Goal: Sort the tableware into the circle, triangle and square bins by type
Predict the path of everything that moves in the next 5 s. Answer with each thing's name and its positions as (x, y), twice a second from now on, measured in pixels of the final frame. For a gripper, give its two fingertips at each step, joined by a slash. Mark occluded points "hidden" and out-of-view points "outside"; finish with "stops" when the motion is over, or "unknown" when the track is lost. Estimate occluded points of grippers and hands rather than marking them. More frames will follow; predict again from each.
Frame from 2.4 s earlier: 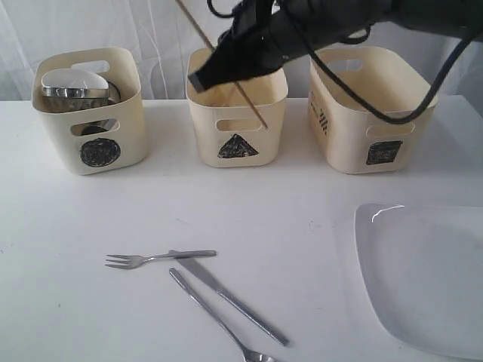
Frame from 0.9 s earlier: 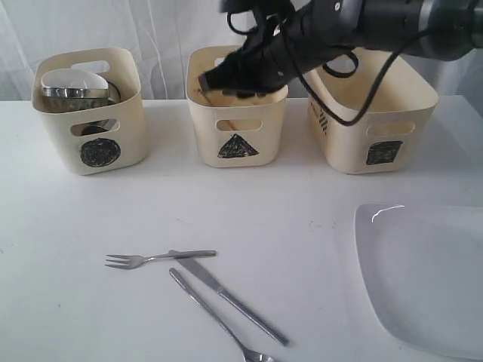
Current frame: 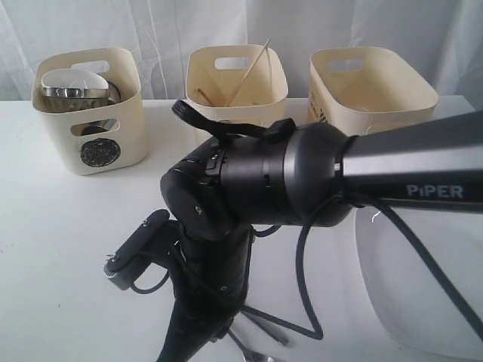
metal spoon: (223, 323) (223, 323) (223, 323) (219, 322) (202, 291) (202, 296) (202, 297) (207, 294) (201, 262) (199, 141) (238, 44)
metal table knife: (228, 296) (228, 296) (228, 296) (228, 296) (226, 296) (223, 296) (223, 296) (224, 302) (220, 301) (214, 311) (214, 311)
metal fork: hidden (160, 257) (160, 257) (160, 257) (160, 257) (161, 256) (162, 256) (165, 218) (168, 206) stops
robot's right gripper: (203, 332)/(211, 318) (226, 292)/(243, 269) (180, 318)/(200, 297) (195, 313)/(199, 308) (178, 279)/(181, 275) (179, 280)/(186, 272) (189, 307)/(208, 284) (206, 306)/(211, 298) (198, 270)/(200, 267) (200, 139)/(203, 137) outside

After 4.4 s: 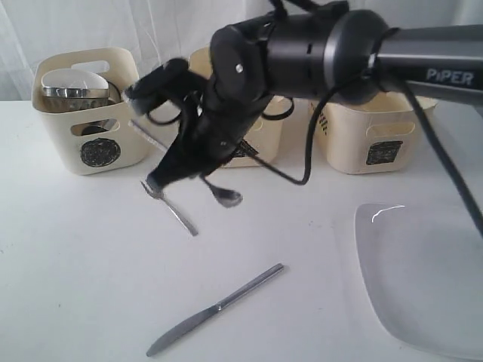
wooden chopstick: hidden (241, 84) hidden hidden (252, 78) stops
metal spoon: (189, 166) (242, 39) (223, 63) (208, 81) hidden hidden hidden hidden hidden hidden hidden
metal table knife: (214, 311) (214, 311) (214, 311) (214, 311) (214, 311) (214, 311) (214, 311) (214, 311) (209, 301) (205, 304) (205, 304)
robot's right gripper: (187, 173)/(190, 171) (229, 20)/(233, 19) (222, 40)/(229, 38) (221, 71)/(244, 63) (238, 252)/(239, 252) (243, 289)/(238, 261) (240, 295)/(238, 267) (240, 305)/(237, 278) (233, 304)/(232, 294) (224, 317)/(226, 296) (224, 321)/(226, 312)

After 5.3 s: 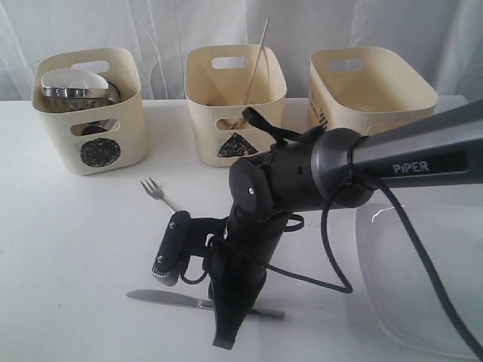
metal table knife: (205, 304) (203, 204) (201, 104) (200, 44) hidden hidden hidden hidden hidden hidden hidden
metal fork: (168, 206) (168, 206) (168, 206) (168, 206) (168, 206) (168, 206) (168, 206) (168, 206) (168, 206) (168, 206) (168, 190)
robot's right gripper: (223, 318)/(225, 309) (220, 290)/(223, 281) (169, 145)/(176, 139) (220, 27)/(228, 26) (229, 53)/(240, 51) (237, 127)/(237, 126) (183, 219)/(183, 218) (158, 188)/(165, 183) (161, 209)/(179, 197) (166, 210)/(177, 203) (170, 206)/(173, 203)

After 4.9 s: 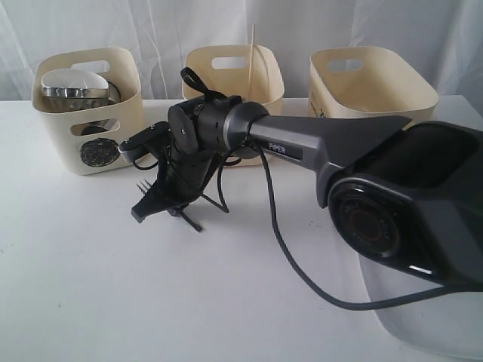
metal fork: (169, 206) (166, 126) (228, 32) (229, 62) (234, 110) (235, 121) stops
white square plate: (441, 278) (441, 278) (441, 278) (441, 278) (441, 278) (441, 278) (441, 278) (441, 278) (441, 278) (441, 278) (432, 283)
robot's right gripper: (170, 207)/(173, 205) (166, 134)/(170, 131) (224, 37)/(229, 35) (226, 45)/(230, 44) (268, 85)/(276, 81) (461, 158)/(461, 158) outside outside (472, 196)/outside outside (469, 243)/(476, 234)

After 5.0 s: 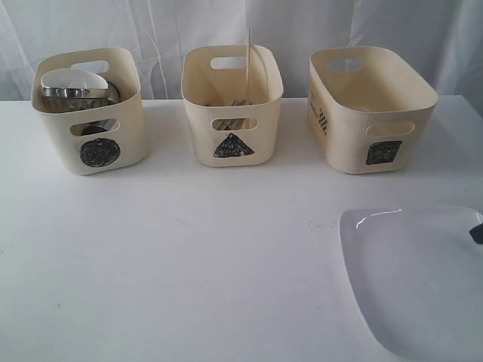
white square plate: (432, 283) (435, 288) (429, 285) (402, 292) (401, 291) (401, 294) (402, 300) (402, 300) (403, 297) stops
robot's right gripper: (469, 243)/(476, 234) (460, 233)/(467, 230) (425, 227)/(433, 221) (433, 215)/(435, 212) (427, 208)/(430, 206) (422, 224)/(425, 221) (419, 229)/(427, 219) (414, 240)/(422, 234) (448, 185)/(448, 185) (440, 186)/(440, 186) outside

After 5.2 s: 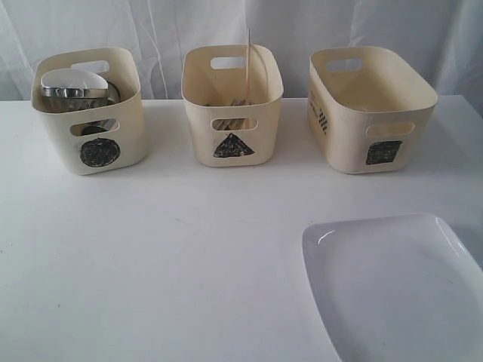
white square plate: (403, 296) (400, 294) (391, 290) (363, 284) (335, 272) (360, 168) (400, 35) (402, 22) (391, 49) (383, 72) (380, 81)
robot's right gripper: outside outside (467, 334)/outside (446, 307)/(457, 313) (409, 246)/(411, 248) (422, 134)/(423, 137) outside outside (454, 14)/(457, 14) (438, 12)/(453, 11) outside

